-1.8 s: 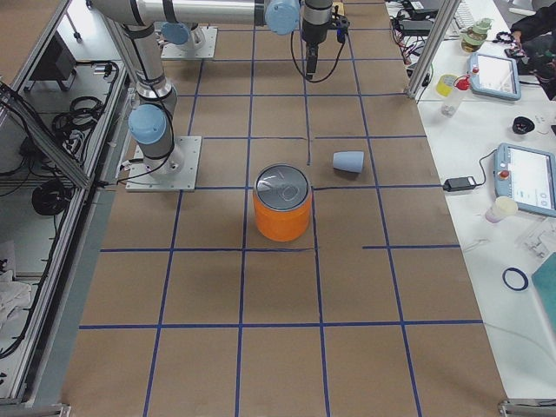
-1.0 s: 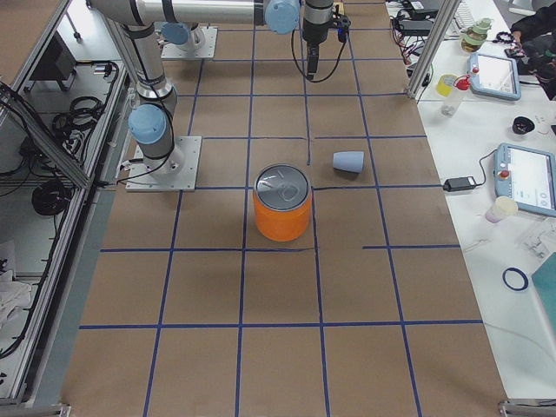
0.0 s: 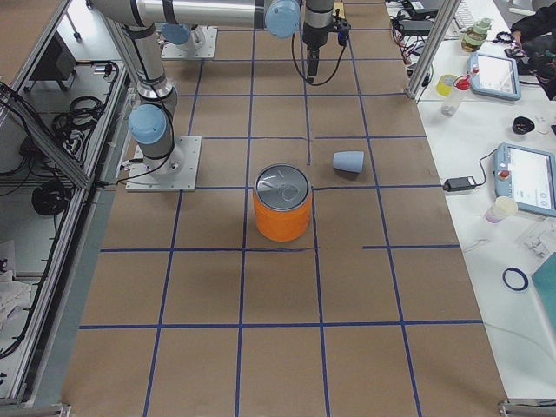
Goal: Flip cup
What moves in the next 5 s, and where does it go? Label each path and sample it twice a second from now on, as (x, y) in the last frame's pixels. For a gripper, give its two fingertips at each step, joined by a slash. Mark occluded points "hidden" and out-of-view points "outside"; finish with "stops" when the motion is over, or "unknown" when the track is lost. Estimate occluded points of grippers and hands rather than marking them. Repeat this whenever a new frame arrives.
light blue cup: (348, 162) (348, 162) (348, 162) (348, 162) (348, 162) (348, 162) (348, 149) (346, 124) (345, 99) (338, 82) (327, 73)
robot's right gripper: (310, 64)/(310, 82) (320, 78)/(319, 96) (344, 110)/(343, 127) (355, 131)/(354, 148) (356, 146)/(354, 163) (354, 155)/(352, 171) (352, 157)/(351, 171) (355, 137)/(357, 151) (345, 93)/(358, 101) (331, 77)/(348, 76) (317, 71)/(334, 68)

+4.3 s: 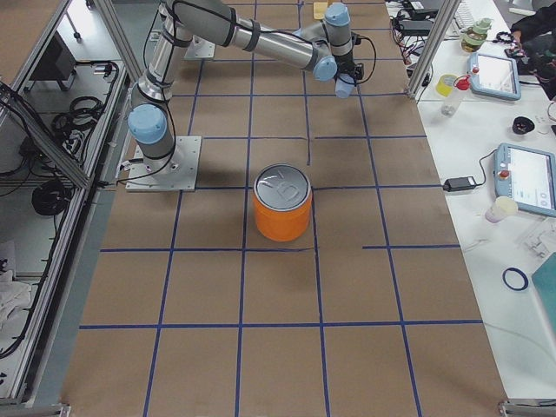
light blue cup: (344, 86) (332, 77) (324, 72) (319, 74) (317, 74) (316, 72) (315, 70) stops
robot's left gripper: outside outside outside outside outside outside outside outside outside outside/(306, 2) (313, 29)/(313, 31)
robot's right gripper: (339, 83)/(356, 85) (323, 74)/(339, 70) (314, 71)/(330, 68) (310, 74)/(326, 71) (307, 73)/(323, 70) (307, 72)/(322, 70) (306, 70)/(325, 67) (308, 59)/(327, 60) (315, 62)/(329, 73) (318, 65)/(323, 81) (313, 69)/(316, 86)

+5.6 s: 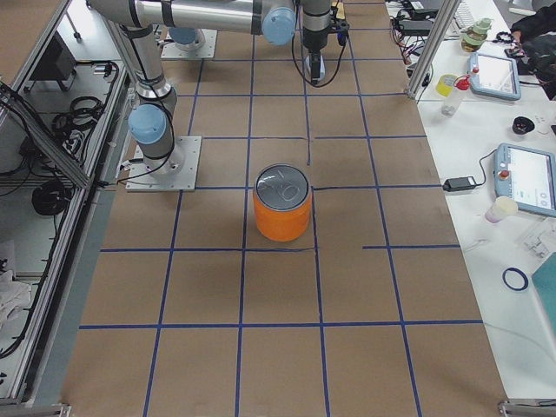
light blue cup: (314, 68) (316, 67) (317, 66) (321, 59) (326, 46) (331, 34) stops
robot's left gripper: (317, 50)/(318, 50) (318, 58)/(320, 57) (319, 60)/(321, 58) (322, 58)/(322, 58) (328, 45)/(329, 45) (336, 27)/(336, 27) (336, 28)/(336, 28) (336, 32)/(336, 32) (337, 23)/(336, 29) outside/(324, 11) outside

